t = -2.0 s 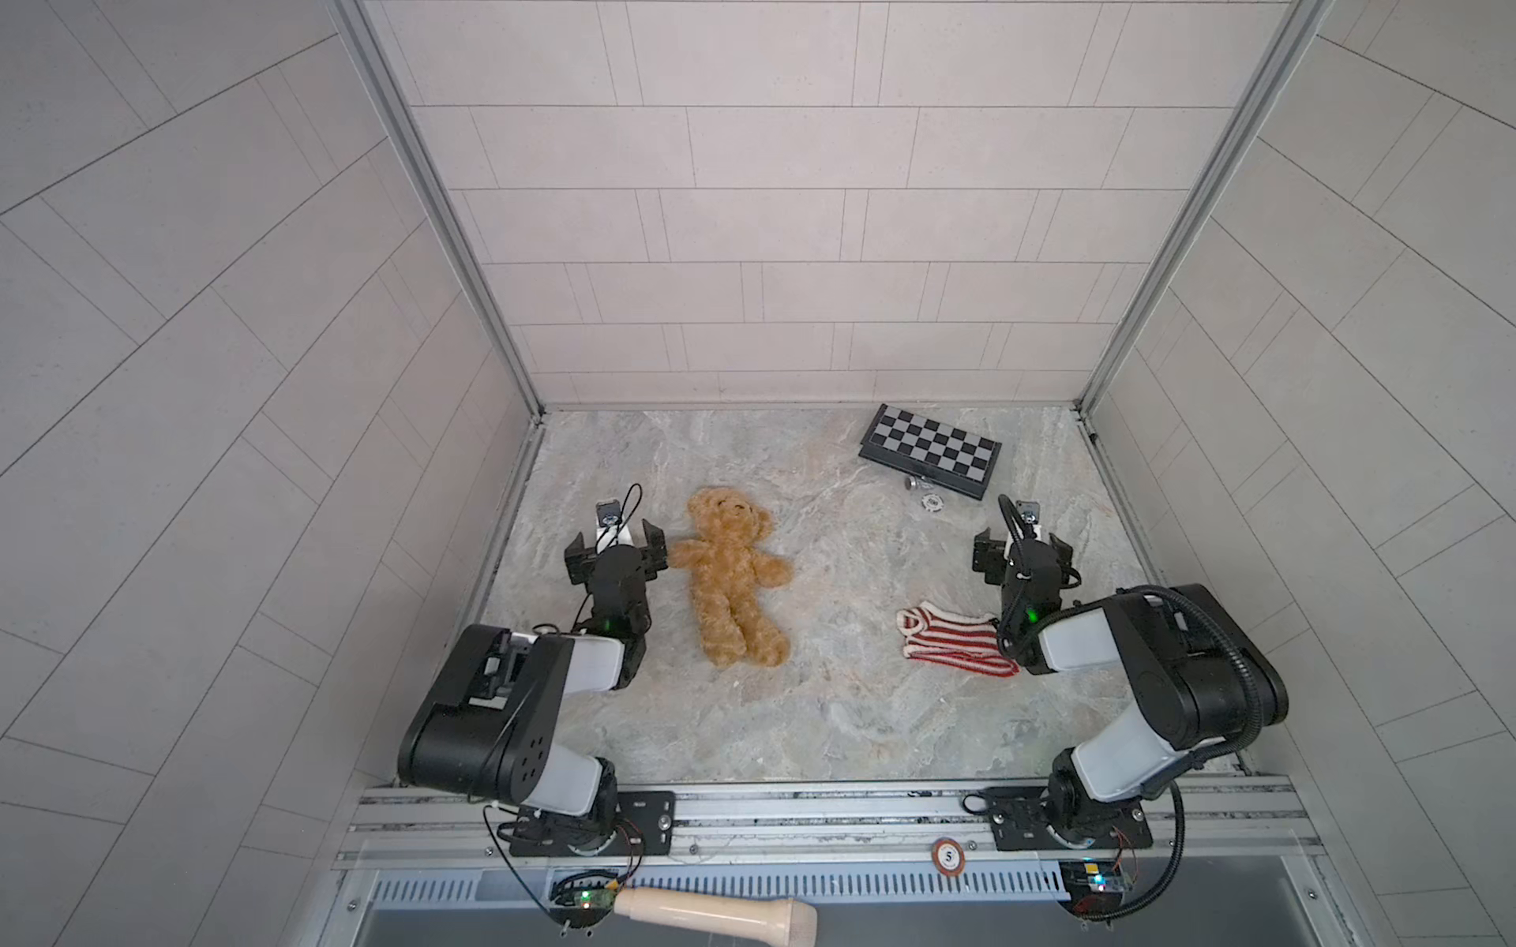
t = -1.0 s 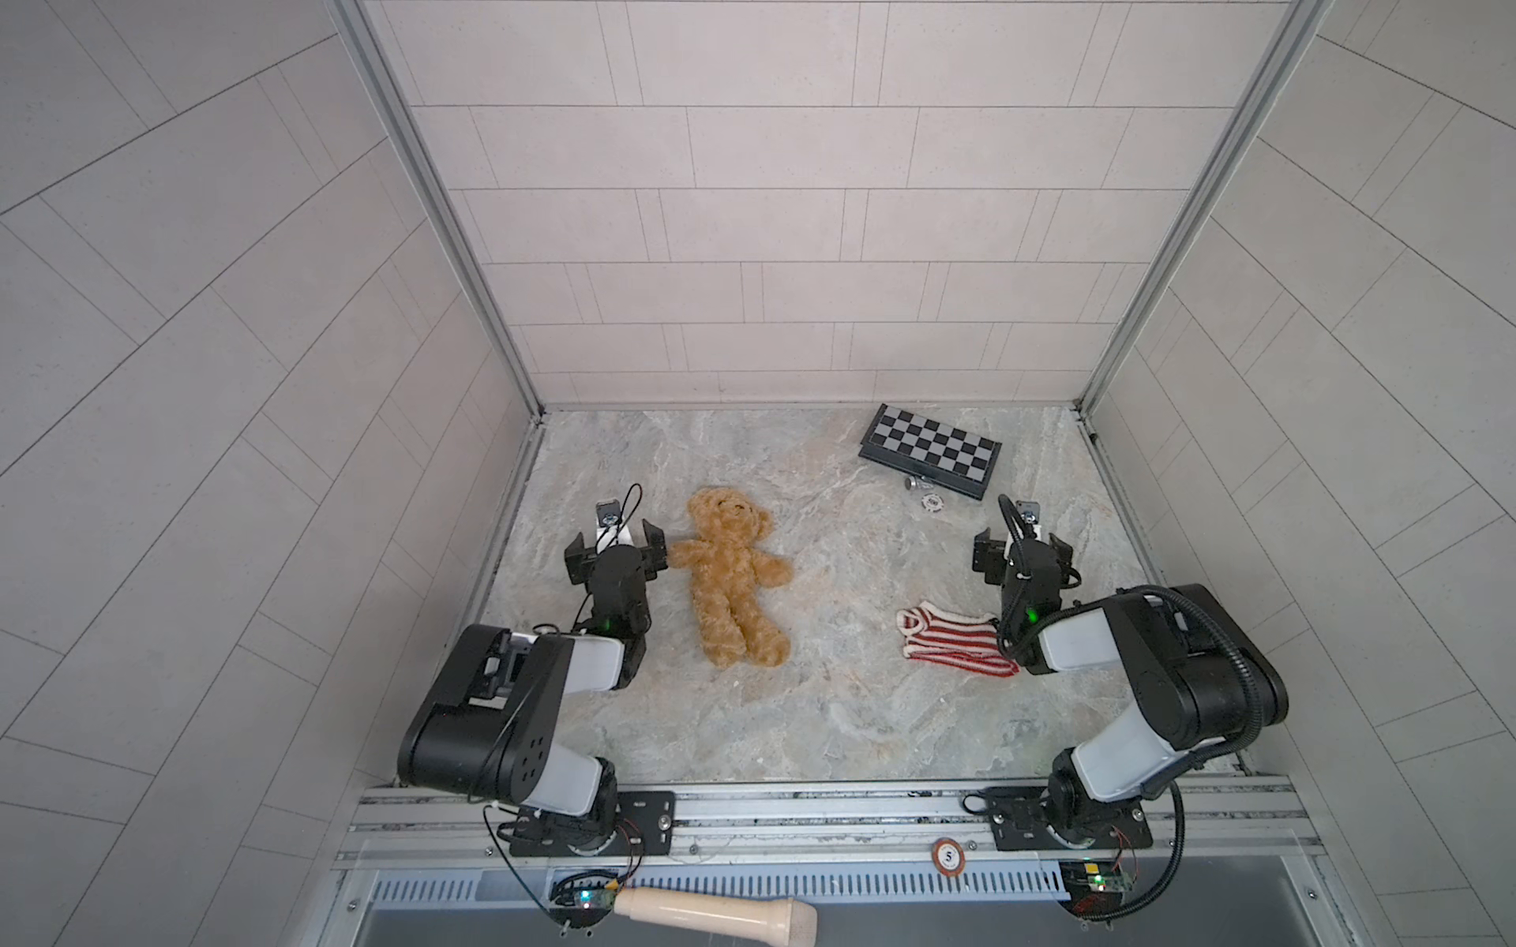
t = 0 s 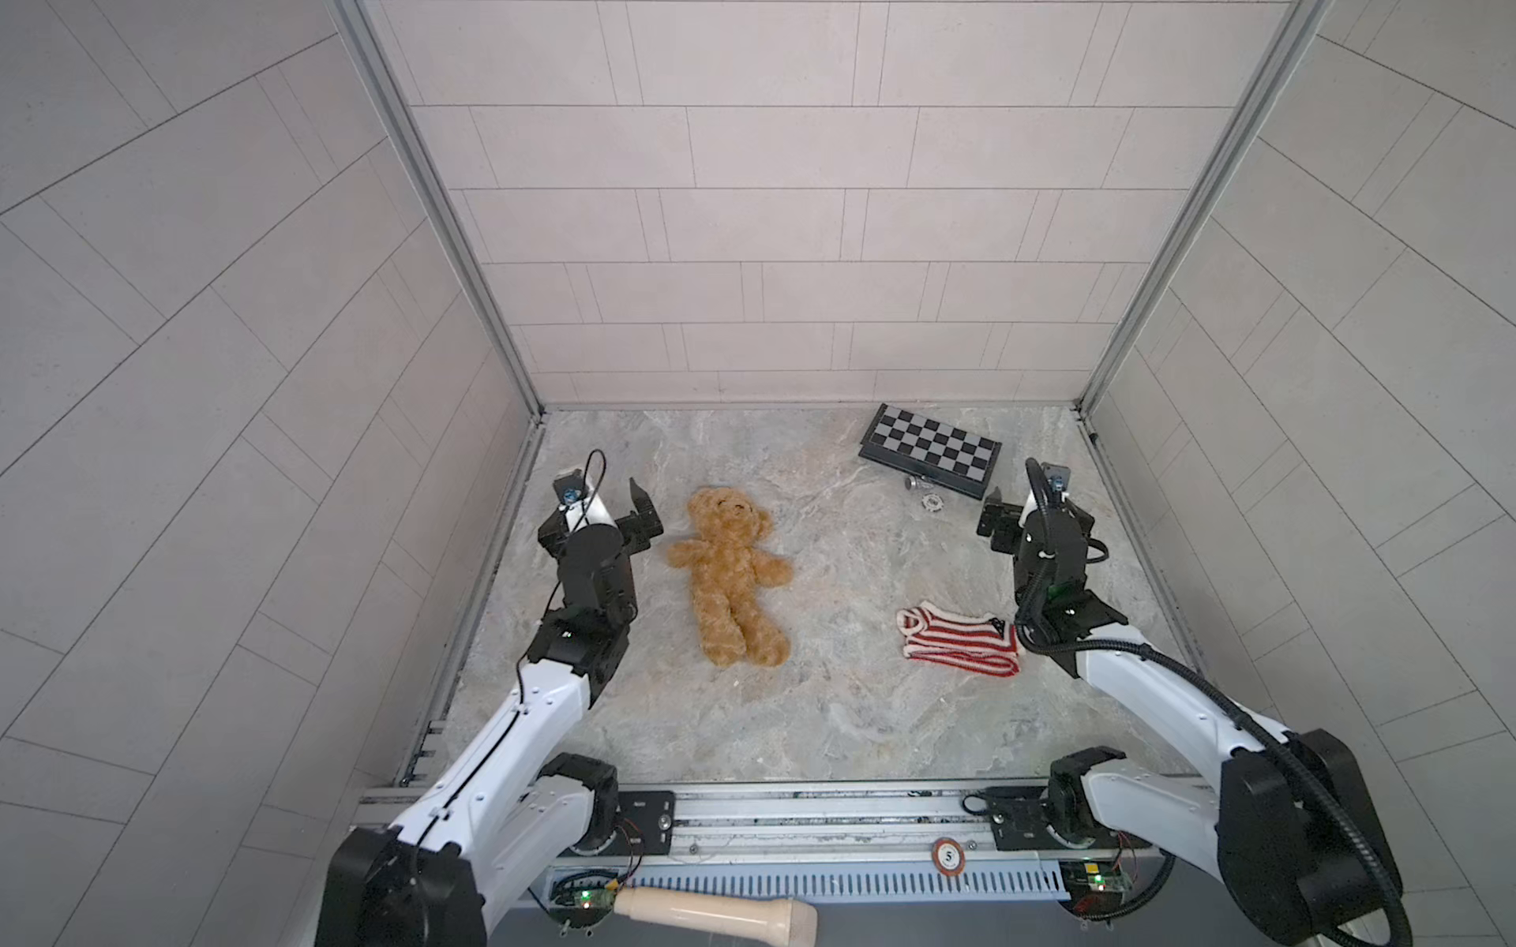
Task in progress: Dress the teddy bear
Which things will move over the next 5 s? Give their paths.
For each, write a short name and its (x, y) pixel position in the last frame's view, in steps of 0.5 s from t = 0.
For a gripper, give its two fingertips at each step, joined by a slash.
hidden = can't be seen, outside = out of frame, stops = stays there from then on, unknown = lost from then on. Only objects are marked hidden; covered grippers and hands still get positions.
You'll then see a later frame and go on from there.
brown teddy bear: (730, 575) (730, 575) (723, 575) (725, 577) (730, 578) (758, 617) (771, 648) (772, 659) (772, 661) (768, 658) (758, 657)
red and white striped sweater: (959, 639) (959, 639) (959, 639) (959, 639) (959, 639) (923, 618) (905, 592) (899, 582) stops
left gripper: (561, 502)/(630, 478) (772, 554)/(770, 594) (734, 571)/(763, 606) (721, 579)/(754, 606) (716, 590)/(747, 608) (740, 624)/(763, 643) (754, 653)/(771, 676) (766, 626)/(792, 662) (786, 586)/(808, 629) (792, 595)/(816, 630) (786, 604)/(805, 628)
right gripper: (997, 488)/(1064, 497) (914, 554)/(921, 592) (910, 597)/(919, 630) (910, 616)/(919, 642) (910, 631)/(917, 647) (874, 596)/(881, 608) (867, 559)/(874, 571) (887, 541)/(894, 571) (907, 556)/(917, 594) stops

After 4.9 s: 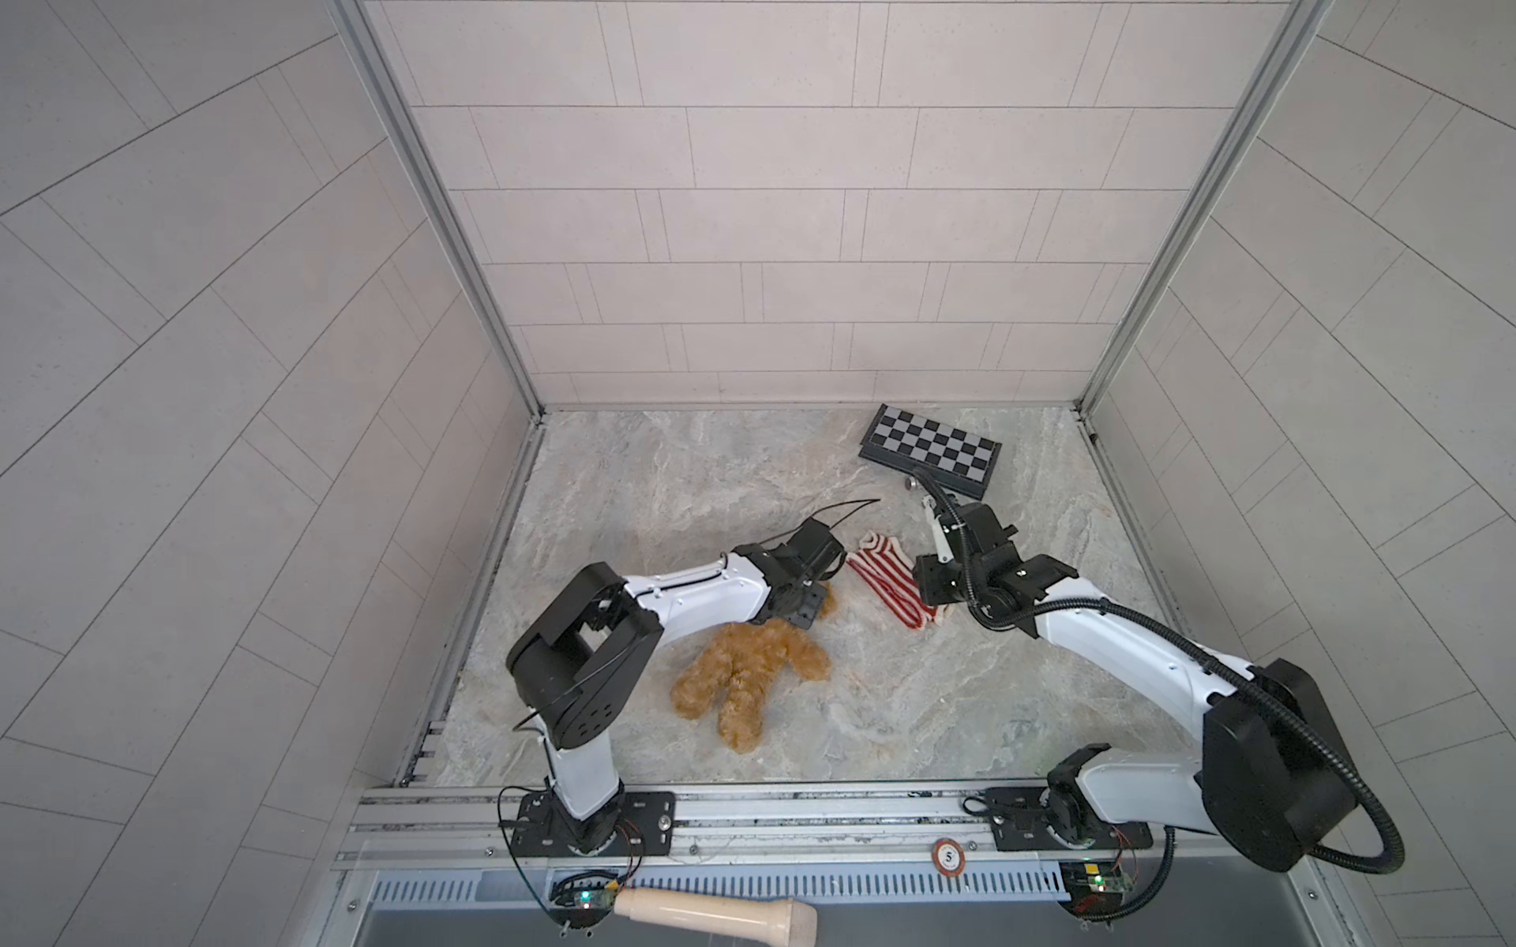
brown teddy bear: (760, 653) (749, 669) (746, 674) (746, 673) (746, 677) (756, 679) (763, 679) (763, 679) (759, 679) (755, 679) (746, 682)
red and white striped sweater: (898, 580) (898, 580) (898, 580) (898, 580) (885, 583) (866, 593) (848, 589) (831, 573) (829, 571) (824, 577) (817, 585)
right gripper: (917, 566)/(926, 604) (889, 570)/(900, 598) (882, 578)/(894, 604) (879, 582)/(891, 606) (879, 581)/(888, 598) (860, 580)/(866, 591) (834, 583)/(839, 591) (810, 587)/(815, 594) (800, 587)/(805, 594) stops

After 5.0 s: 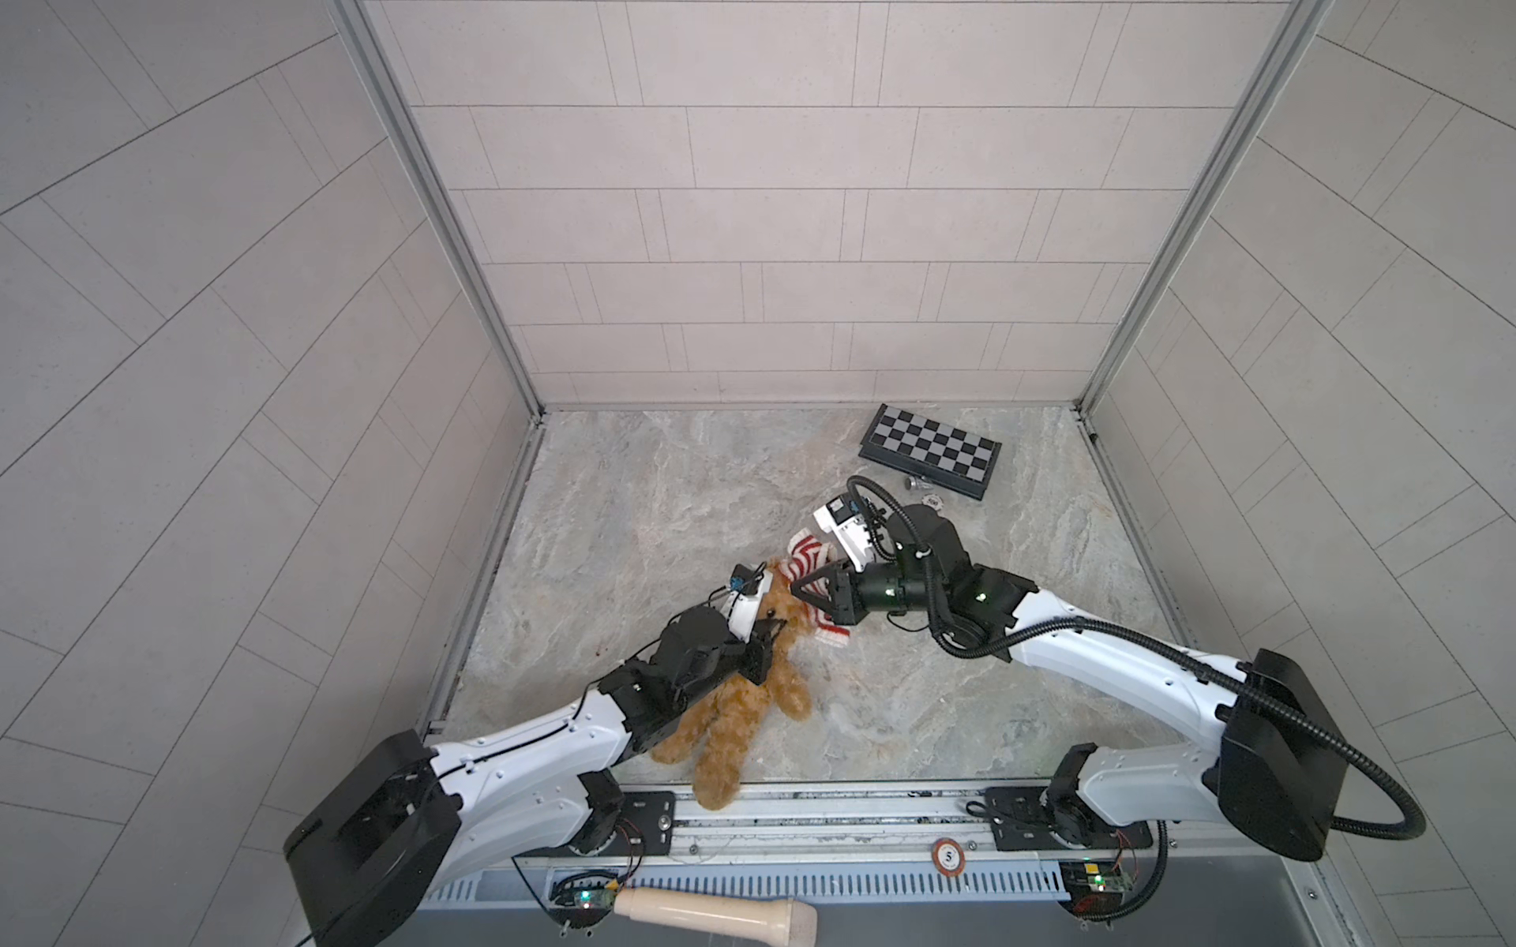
red and white striped sweater: (817, 585) (812, 582) (812, 582) (812, 608) (827, 623) (835, 625) (836, 625) (835, 626) (829, 625) (819, 619) (817, 627)
left gripper: (777, 618)/(787, 625) (775, 620)/(784, 627) (777, 623)/(787, 630) (769, 639)/(778, 649) (778, 644)/(787, 653) (786, 644)/(795, 653) stops
right gripper: (791, 585)/(793, 592) (779, 580)/(782, 587) (775, 582)/(777, 590) (789, 603)/(794, 610) (818, 590)/(823, 597) (853, 583)/(857, 592) (844, 595)/(851, 605) (835, 604)/(842, 615) (827, 601)/(834, 613) (819, 591)/(824, 603) (812, 603)/(816, 613)

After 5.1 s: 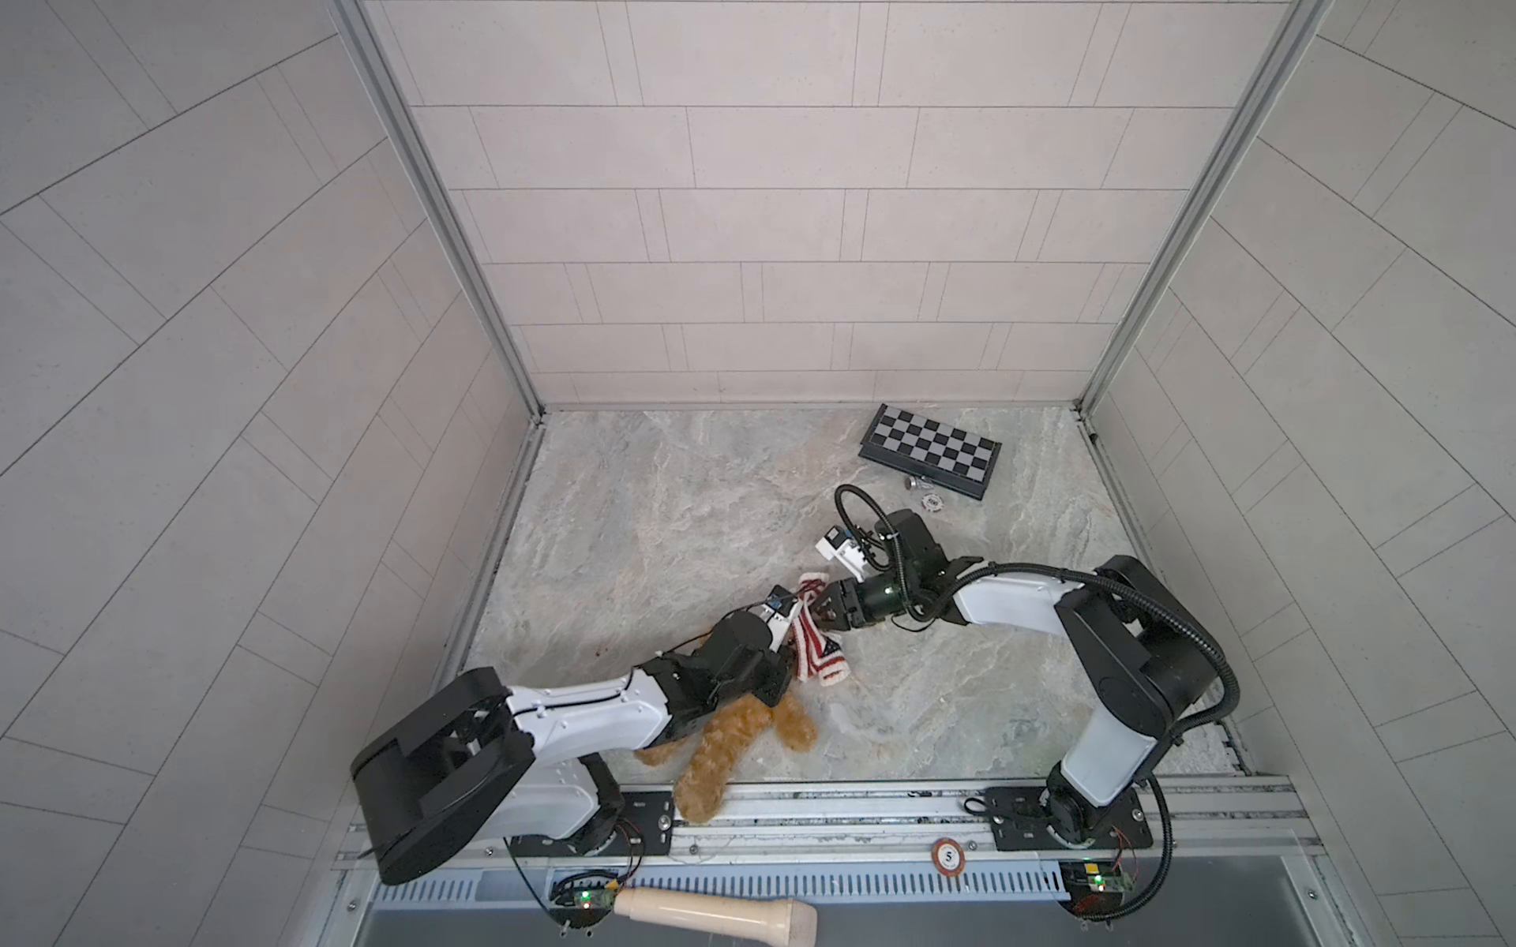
brown teddy bear: (739, 703) (734, 713) (732, 715) (733, 714) (734, 713) (779, 649) (784, 613) (784, 617) (784, 619) (787, 629) (782, 636)
red and white striped sweater: (817, 630) (805, 639) (800, 636) (801, 632) (808, 627) (838, 587) (831, 575) (830, 584) (822, 587) (813, 593) (803, 600)
left gripper: (784, 656)/(793, 665) (772, 663)/(782, 672) (770, 663)/(779, 672) (773, 662)/(783, 671) (779, 658)/(791, 668) (756, 594)/(784, 611) (801, 552)/(803, 559) (801, 553)/(803, 560) (785, 554)/(787, 561) (760, 565)/(763, 574) (756, 569)/(759, 579)
right gripper: (810, 606)/(815, 616) (798, 618)/(805, 630) (789, 616)/(796, 631) (789, 614)/(797, 631) (796, 611)/(805, 630) (829, 587)/(836, 599) (829, 590)/(836, 601) (829, 596)/(836, 606) (829, 599)/(836, 608) (838, 610)/(843, 620) (833, 629)/(839, 638)

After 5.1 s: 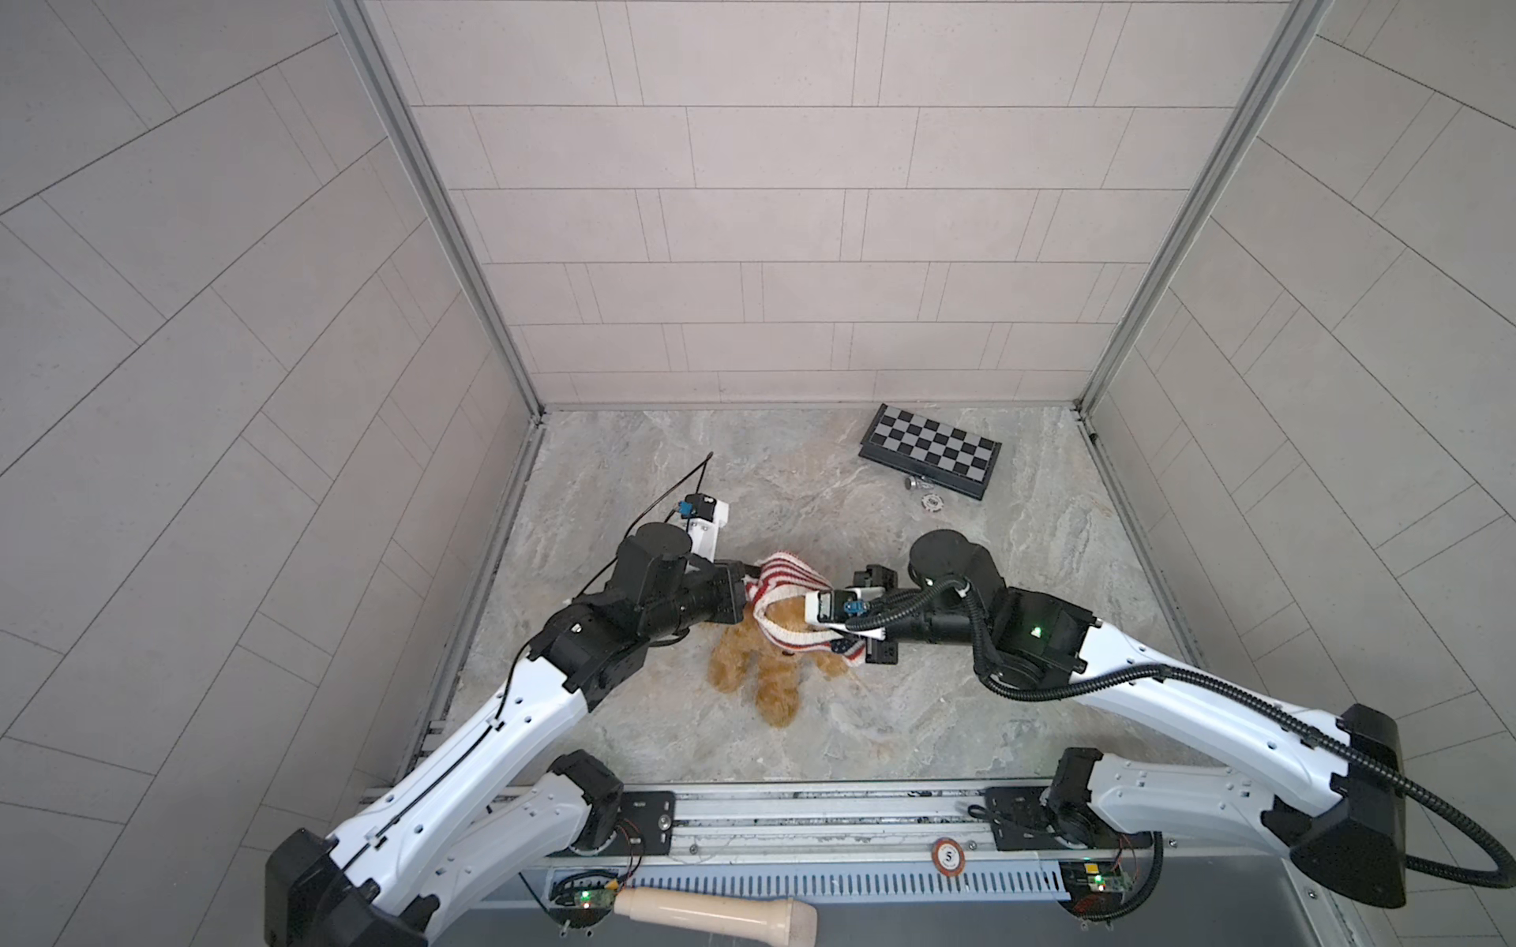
brown teddy bear: (779, 637) (780, 637) (784, 639) (778, 597) (771, 554) (765, 511) (773, 520) (782, 528) (787, 533) (779, 549) (775, 564)
red and white striped sweater: (801, 601) (797, 603) (801, 618) (798, 581) (796, 544) (793, 507) (797, 517) (801, 528) (796, 530) (798, 552) (792, 562)
left gripper: (758, 568)/(760, 578) (753, 561)/(755, 571) (751, 571)/(753, 580) (767, 562)/(770, 571) (783, 553)/(786, 563) (798, 545)/(803, 554) (790, 562)/(795, 571) (782, 580)/(787, 587) (772, 582)/(777, 590) (746, 578)/(775, 585) (767, 556)/(775, 567)
right gripper: (829, 632)/(836, 642) (827, 635)/(834, 644) (838, 644)/(846, 653) (825, 604)/(832, 613) (812, 563)/(819, 573) (798, 523)/(805, 533) (810, 514)/(816, 523) (822, 504)/(827, 514) (829, 511)/(834, 518) (829, 535)/(831, 542) (825, 550)/(830, 557)

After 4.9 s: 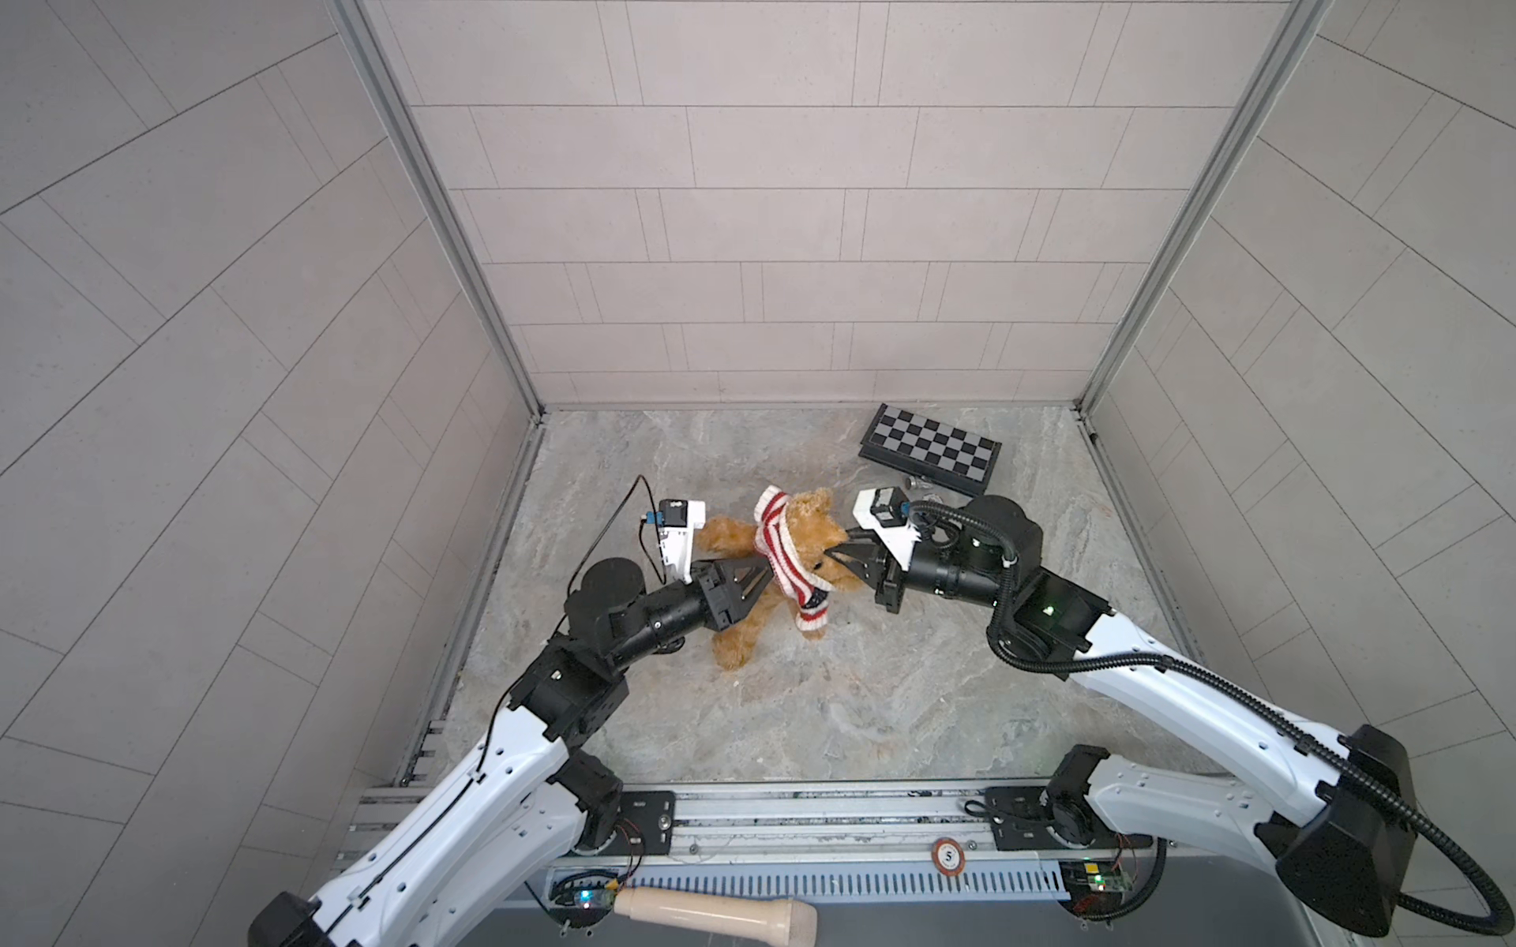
brown teddy bear: (775, 563) (775, 566) (775, 566) (779, 561) (783, 556) (787, 553) (788, 561) (784, 575) (779, 591) (775, 607) (772, 616)
red and white striped sweater: (791, 561) (793, 563) (796, 563) (798, 559) (801, 555) (801, 554) (792, 564) (789, 580) (786, 597) (782, 613) (779, 623)
left gripper: (767, 556)/(775, 568) (767, 554)/(775, 563) (772, 547)/(779, 556) (773, 551)/(779, 560) (774, 555)/(779, 563) (772, 561)/(777, 568) (760, 569)/(765, 576) (727, 573)/(753, 581) (721, 567)/(758, 580) (743, 557)/(774, 576) (756, 552)/(784, 573)
right gripper: (824, 549)/(829, 556) (829, 554)/(834, 561) (831, 556)/(836, 563) (836, 552)/(840, 559) (840, 548)/(845, 555) (844, 545)/(848, 552) (845, 546)/(850, 553) (840, 554)/(845, 561) (836, 565)/(840, 572) (834, 574)/(839, 581) (834, 580)/(838, 587)

